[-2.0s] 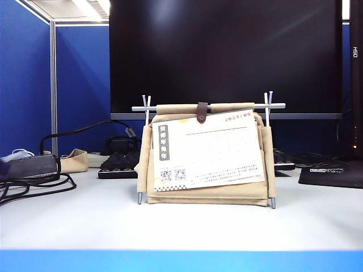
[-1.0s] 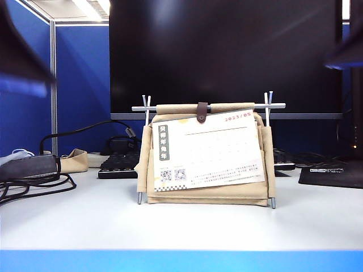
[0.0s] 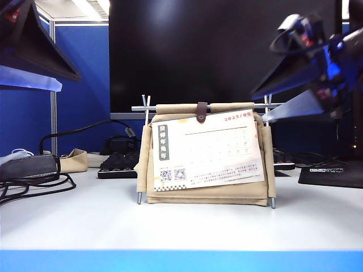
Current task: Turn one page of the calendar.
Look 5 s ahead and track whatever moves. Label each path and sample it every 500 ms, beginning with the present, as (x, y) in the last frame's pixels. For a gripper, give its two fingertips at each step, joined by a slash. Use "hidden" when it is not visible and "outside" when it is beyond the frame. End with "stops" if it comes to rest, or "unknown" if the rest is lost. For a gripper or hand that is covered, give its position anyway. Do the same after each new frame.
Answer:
beige fabric calendar stand: (206, 155) (206, 155) (206, 155) (208, 155) (209, 155) (206, 155) (198, 154) (186, 155) (174, 156) (170, 156) (160, 157)
white May calendar page: (206, 151) (206, 151) (206, 151) (208, 151) (208, 151) (206, 151) (199, 151) (186, 151) (172, 150) (169, 150) (160, 151)
robot's right gripper: (249, 91)/(262, 116) (246, 115)/(259, 134) (226, 136)/(243, 143) (231, 143)/(249, 148) (240, 123)/(259, 126) (236, 127)/(256, 130) (227, 138)/(246, 144) (217, 129)/(234, 140) (211, 150)/(223, 160) (210, 153)/(220, 162) (211, 164)/(212, 164)

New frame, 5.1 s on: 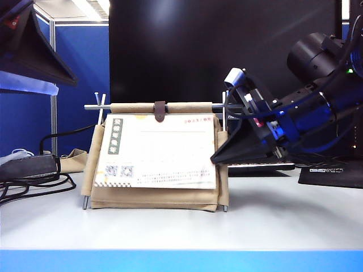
beige fabric calendar stand: (158, 158) (152, 157) (145, 157) (137, 157) (130, 158) (128, 158) (124, 158) (125, 157) (125, 157) (126, 156) (130, 155)
white May calendar page: (158, 151) (151, 153) (145, 153) (136, 154) (129, 154) (126, 154) (121, 154) (122, 153) (122, 153) (122, 151) (126, 151)
robot's left gripper: (65, 78)/(83, 69) (64, 81)/(82, 73) (64, 83)/(82, 75) (54, 89)/(81, 78) (33, 94)/(78, 83) (34, 94)/(78, 83) (35, 94)/(79, 83) (35, 95)/(79, 84) stops
robot's right gripper: (210, 164)/(210, 164) (202, 155)/(206, 161) (189, 155)/(196, 165) (186, 156)/(193, 167) (169, 141)/(176, 153) (159, 138)/(167, 150) (151, 144)/(164, 160) (155, 144)/(171, 163) (156, 142)/(173, 159) (161, 140)/(180, 153) (162, 136)/(180, 148)

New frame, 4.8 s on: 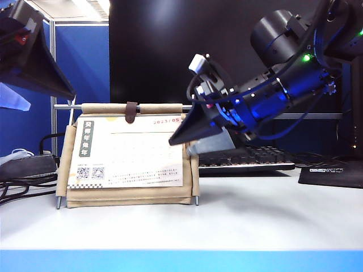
beige fabric calendar stand: (130, 155) (130, 155) (130, 155) (130, 155) (130, 155) (131, 154) (140, 153) (144, 153) (153, 153) (160, 152) (169, 152)
white May calendar page: (128, 151) (122, 150) (122, 150) (122, 149) (120, 148) (119, 138) (120, 112) (124, 82) (153, 79) (173, 82) (183, 90)
robot's left gripper: (38, 95)/(81, 83) (38, 95)/(81, 83) (38, 95)/(81, 83) (38, 95)/(81, 83) (38, 96)/(81, 84) (37, 98)/(80, 87) (36, 99)/(80, 87) (35, 101)/(79, 91) (34, 103)/(78, 93) (34, 103)/(78, 93) (42, 105)/(83, 92)
robot's right gripper: (165, 142)/(183, 153) (156, 128)/(172, 144) (150, 151)/(165, 169) (145, 140)/(159, 159) (136, 164)/(147, 178) (139, 166)/(139, 166) (130, 99)/(131, 101) (135, 56)/(136, 57) (161, 51)/(162, 52) (180, 53)/(181, 54) (194, 66)/(200, 81)

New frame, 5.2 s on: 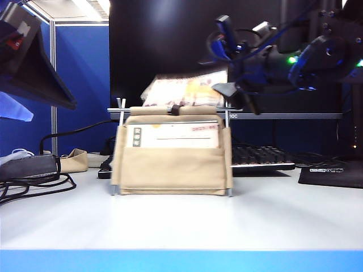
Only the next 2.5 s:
robot's left gripper: (42, 105)/(83, 92) (43, 105)/(82, 92) (3, 7)/(5, 7) (12, 107)/(12, 107) (5, 148)/(5, 148) (4, 150)/(4, 150)
robot's right gripper: (201, 61)/(211, 84) (218, 55)/(223, 74) (266, 28)/(269, 30) (357, 89)/(358, 89) outside outside

